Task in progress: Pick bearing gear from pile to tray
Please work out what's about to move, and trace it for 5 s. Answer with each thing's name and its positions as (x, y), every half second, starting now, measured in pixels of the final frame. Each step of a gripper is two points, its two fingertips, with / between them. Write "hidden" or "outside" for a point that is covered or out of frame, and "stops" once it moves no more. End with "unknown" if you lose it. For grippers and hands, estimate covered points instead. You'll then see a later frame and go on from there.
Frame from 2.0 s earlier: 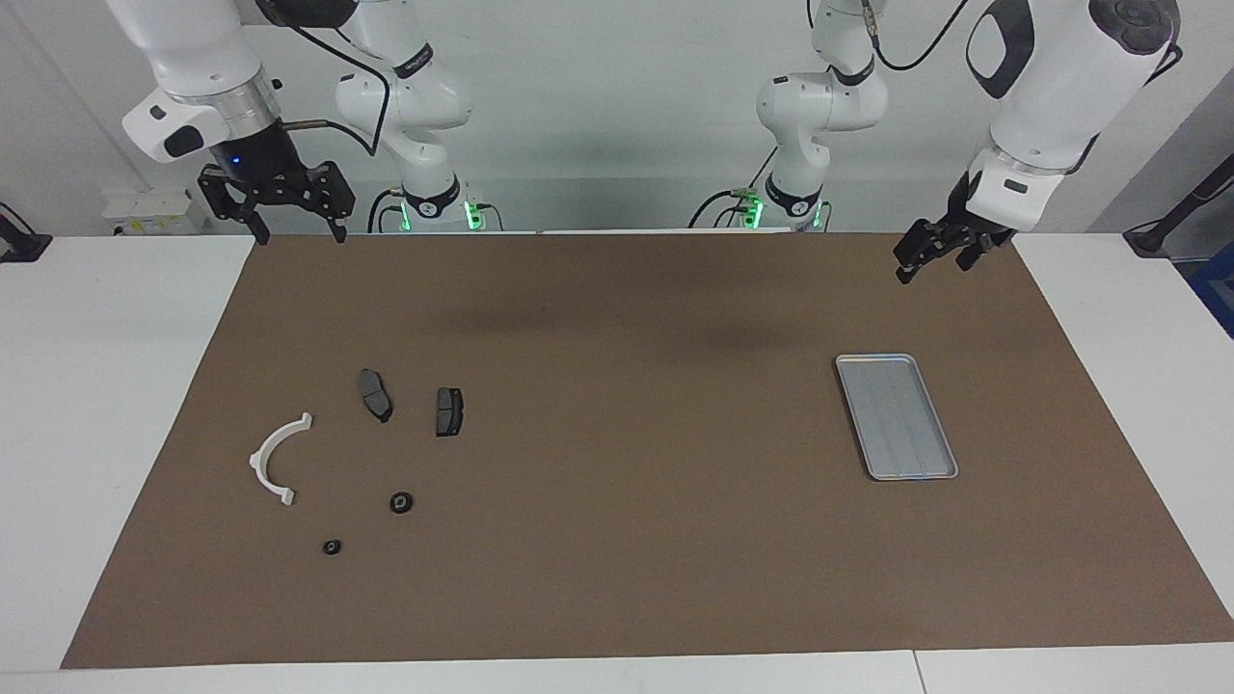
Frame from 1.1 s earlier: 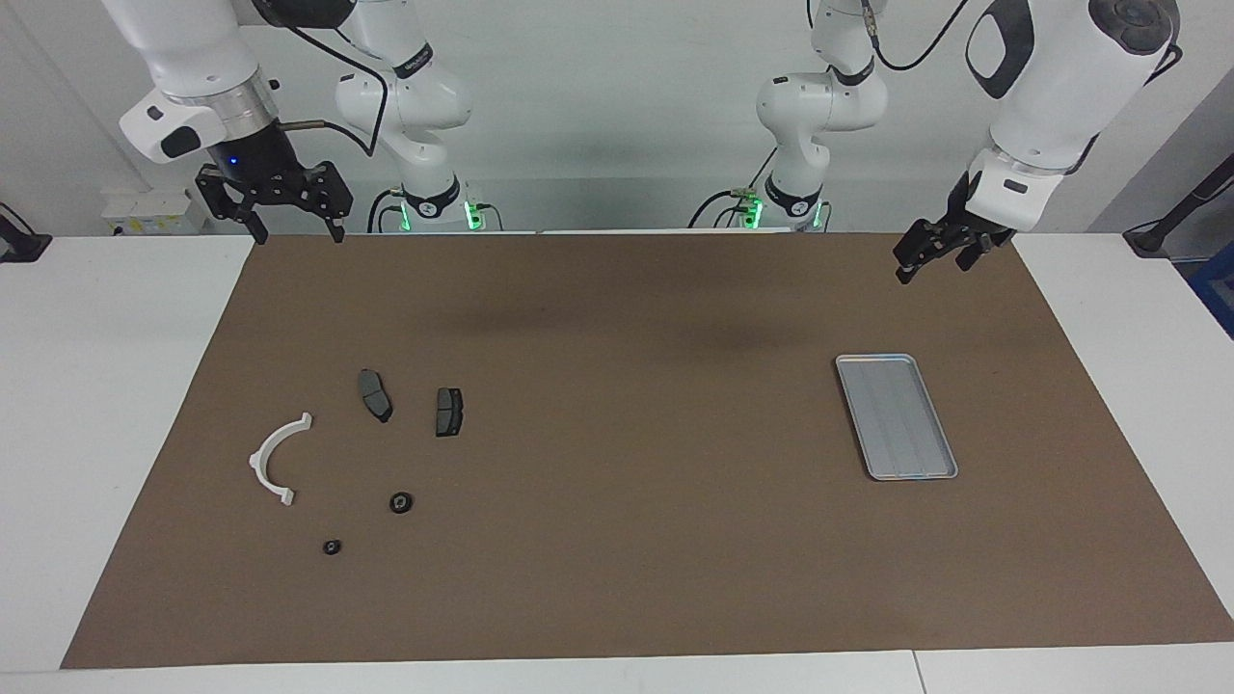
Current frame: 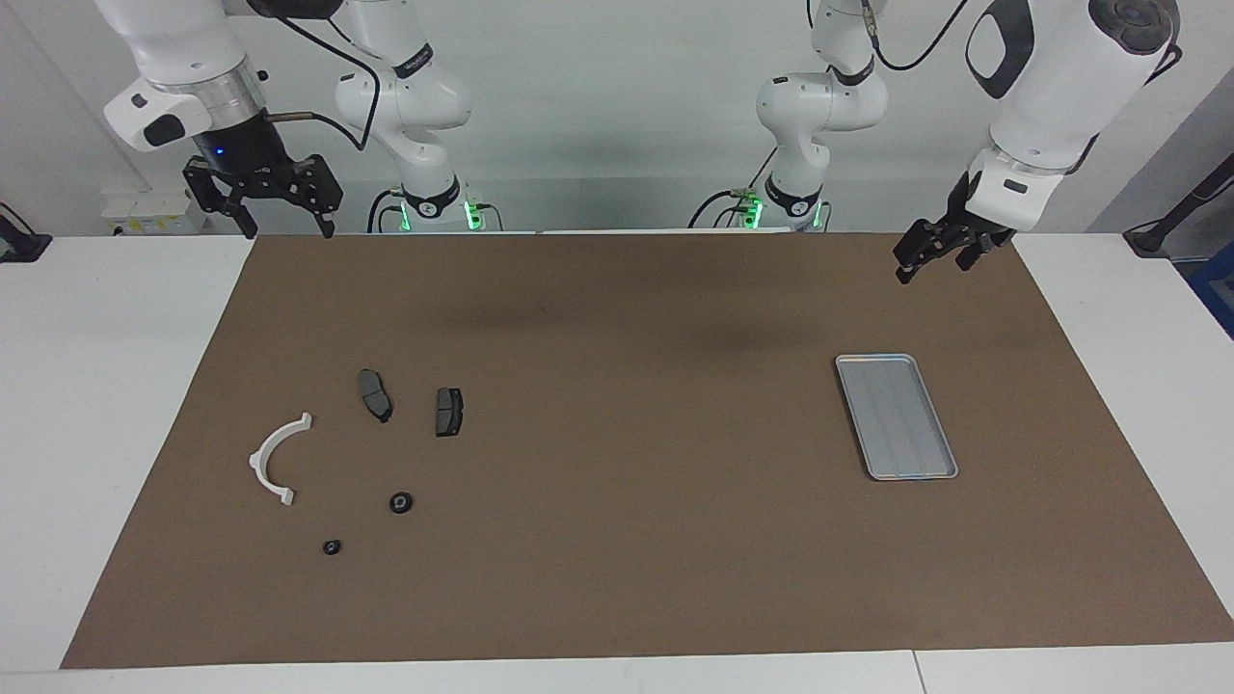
robot's right gripper: (255, 233)/(327, 233) (260, 240)/(331, 241) (319, 323)/(383, 327) (363, 425)/(421, 427) (354, 479)/(412, 480) (360, 501)/(417, 501) (365, 503)/(417, 504) (367, 501)/(419, 502) (374, 501)/(419, 502) (388, 503)/(409, 503) (383, 494)/(404, 495)

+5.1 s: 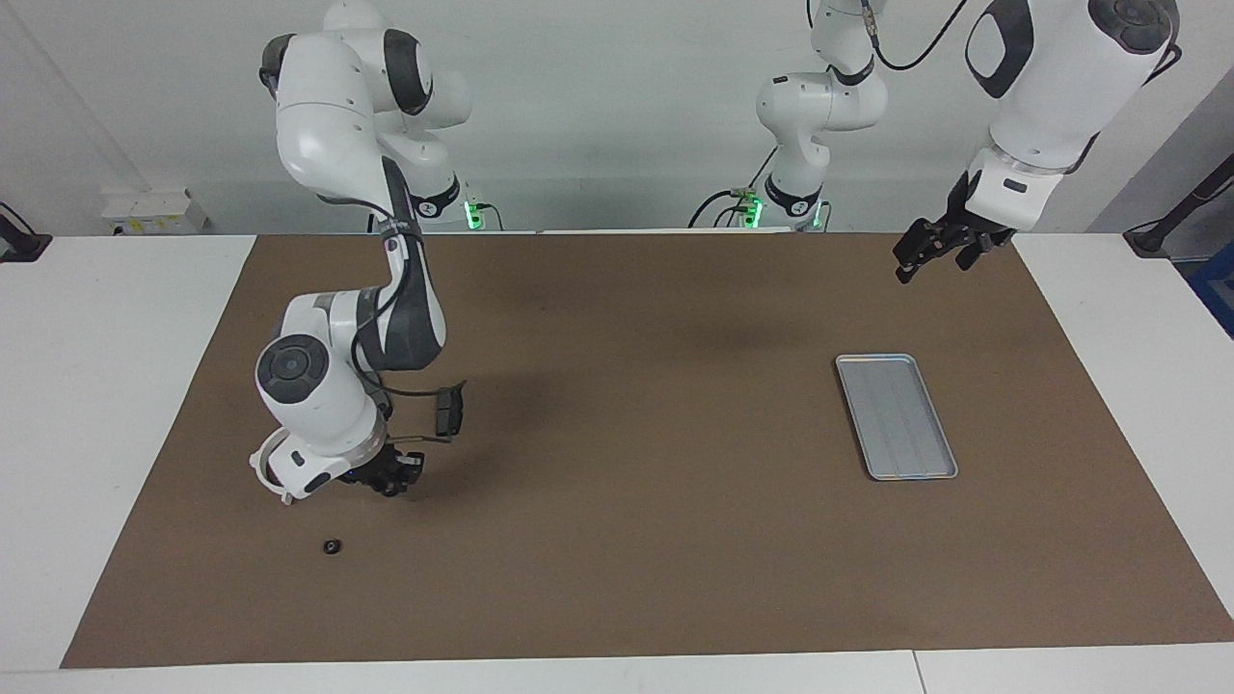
larger black bearing gear: (391, 490) (412, 433) (586, 375) (662, 358) (690, 373) (687, 387) (682, 388) stops
robot's left gripper: (907, 278)/(962, 265) (907, 278)/(962, 265) (907, 278)/(962, 265) (907, 278)/(962, 265) (907, 278)/(962, 265) (907, 278)/(962, 265) (907, 278)/(962, 265) (907, 278)/(962, 265) (906, 278)/(962, 266) (852, 306)/(904, 291) (732, 346)/(777, 323)
robot's right gripper: (379, 482)/(400, 482) (425, 418)/(448, 422) (570, 369)/(591, 378) (663, 344)/(682, 353) (681, 374)/(699, 382) (678, 386)/(694, 394) (673, 385)/(691, 394) (595, 379)/(647, 402) (453, 402)/(516, 411) (314, 455)/(382, 447) (282, 503)/(348, 490)

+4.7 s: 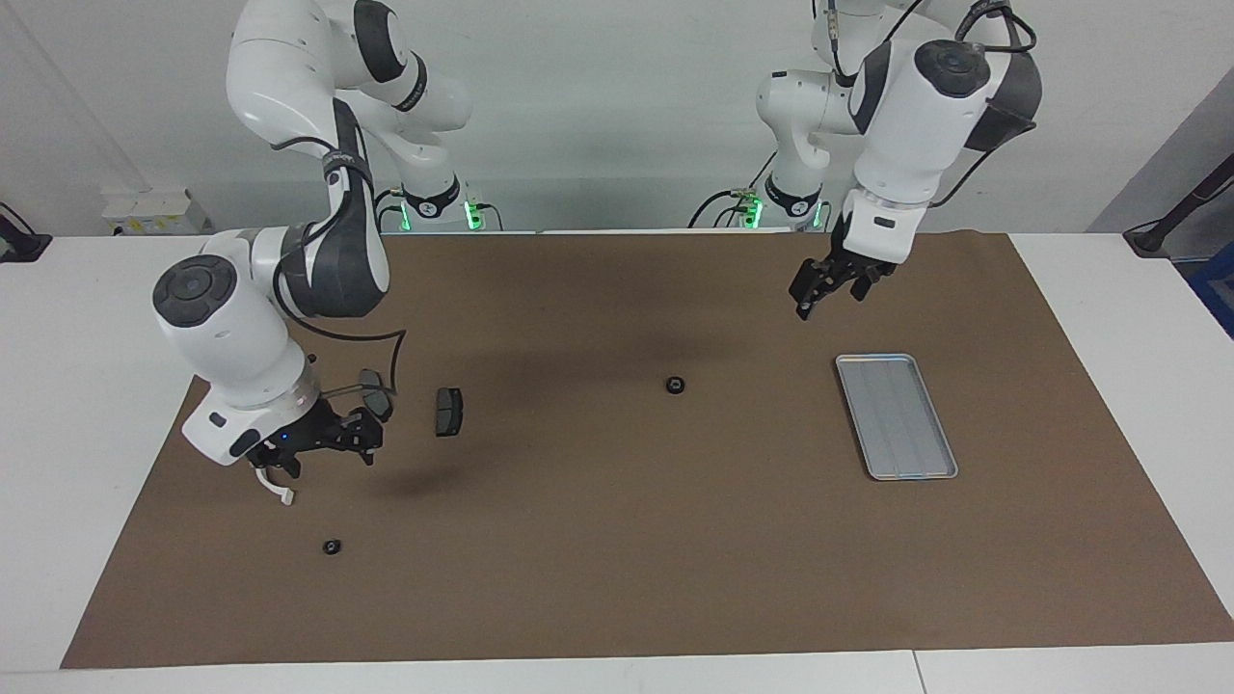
larger black bearing gear: (675, 386) (675, 386) (675, 386) (675, 386) (675, 386) (675, 386) (673, 387) (680, 387) (760, 379) (856, 376) (883, 378)
smaller black bearing gear: (332, 547) (332, 547) (332, 547) (332, 547) (332, 547) (332, 547) (332, 547) (329, 541) (340, 499) (446, 415) (597, 350)
robot's left gripper: (811, 316)/(861, 297) (705, 361)/(750, 340) (657, 401)/(697, 378) (657, 402)/(696, 379) (654, 400)/(686, 380) (656, 401)/(688, 381) (662, 400)/(683, 387) (667, 398)/(681, 389) (760, 378)/(777, 371) (876, 381)/(895, 378) (877, 384)/(896, 383)
robot's right gripper: (299, 470)/(367, 459) (286, 514)/(350, 501) (297, 528)/(360, 514) (294, 545)/(357, 531) (299, 546)/(353, 534) (299, 546)/(350, 535) (317, 545)/(338, 540) (320, 542)/(336, 539) (320, 498)/(336, 494) (439, 397)/(455, 399) (596, 337)/(609, 343)

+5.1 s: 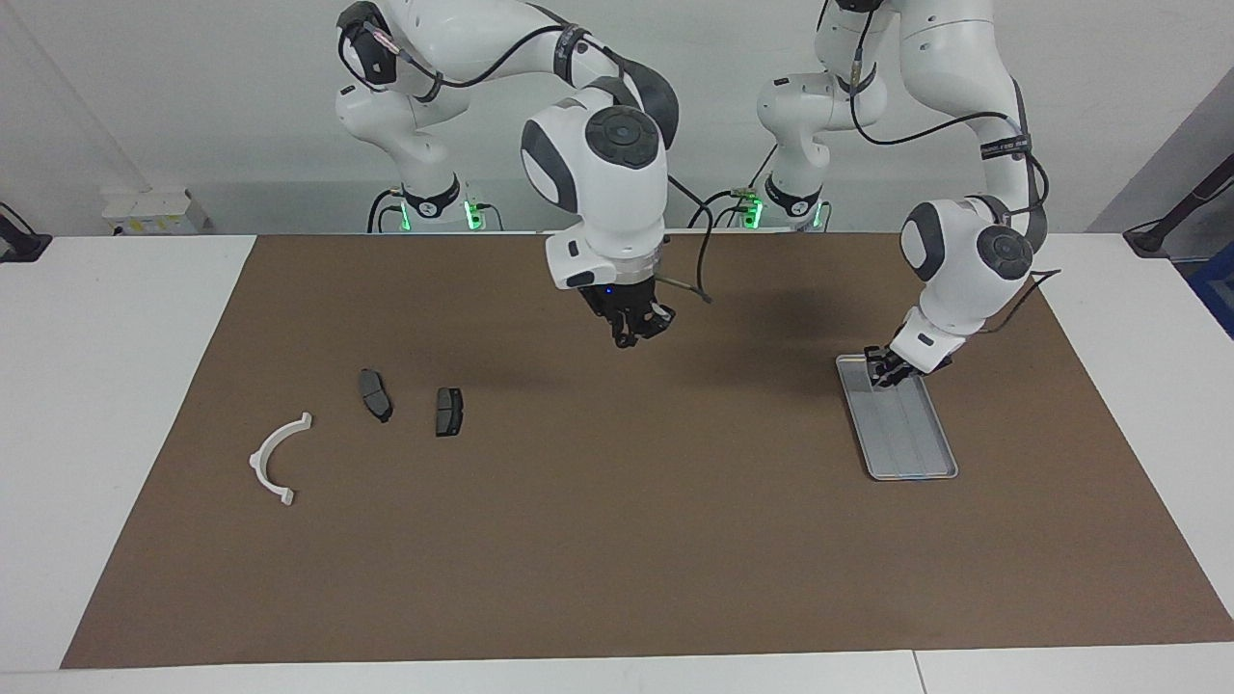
smaller black bearing gear: (625, 343) (679, 358) (686, 381) (684, 385) (683, 387) (683, 387) (683, 387) (683, 387) (683, 387) (682, 388) (743, 392)
robot's left gripper: (877, 383)/(896, 383) (884, 385)/(902, 384) (875, 388)/(893, 386) (870, 386)/(907, 382) (835, 385)/(881, 369) (698, 383)/(732, 364) (670, 393)/(698, 377) (671, 399)/(696, 385) (672, 399)/(692, 387) (673, 398)/(690, 388) (707, 400)/(717, 394)
robot's right gripper: (619, 335)/(632, 342) (676, 353)/(687, 359) (683, 379)/(693, 385) (674, 380)/(692, 390) (613, 377)/(661, 403) (431, 386)/(499, 389) (288, 381)/(363, 376) (245, 358)/(325, 349) (224, 294)/(307, 288) (237, 278)/(314, 271) (248, 271)/(321, 269)

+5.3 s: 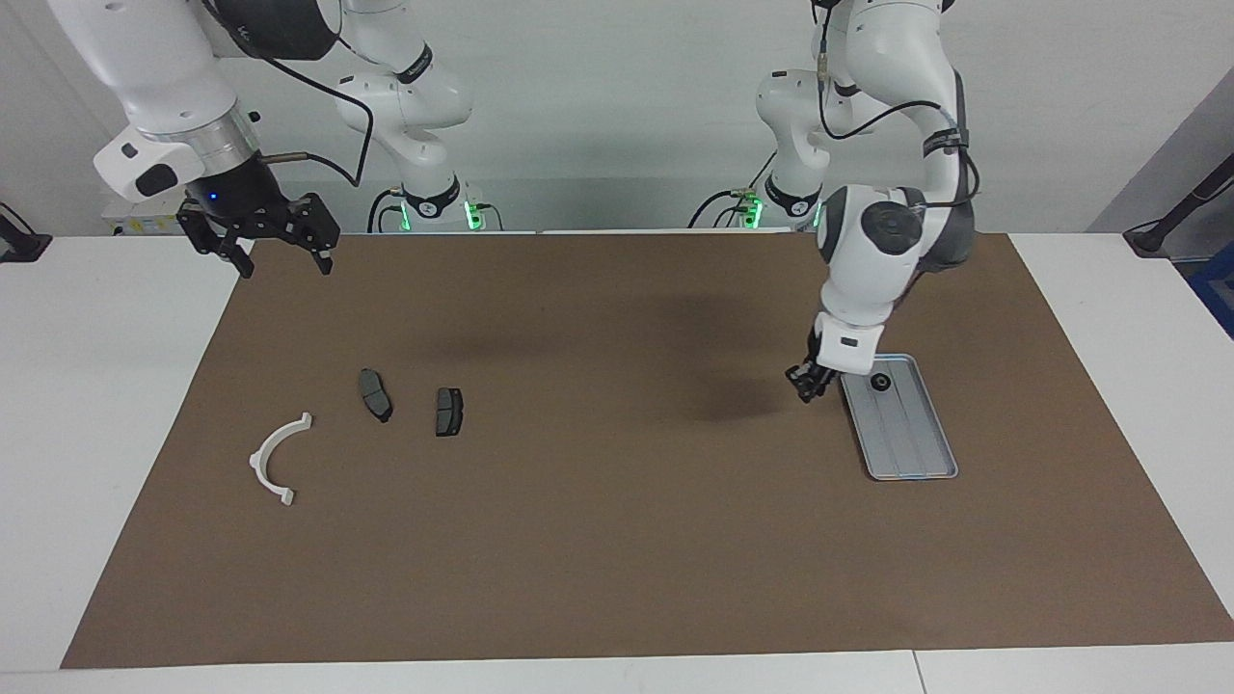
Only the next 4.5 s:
smaller black bearing gear: (806, 395) (902, 414) (897, 422) stops
robot's left gripper: (797, 400)/(808, 394) (905, 416)/(917, 412) (897, 429)/(908, 425) (892, 428)/(903, 425) (886, 430)/(922, 420) (923, 347)/(974, 333) (927, 292)/(980, 278) (922, 308)/(979, 296) stops

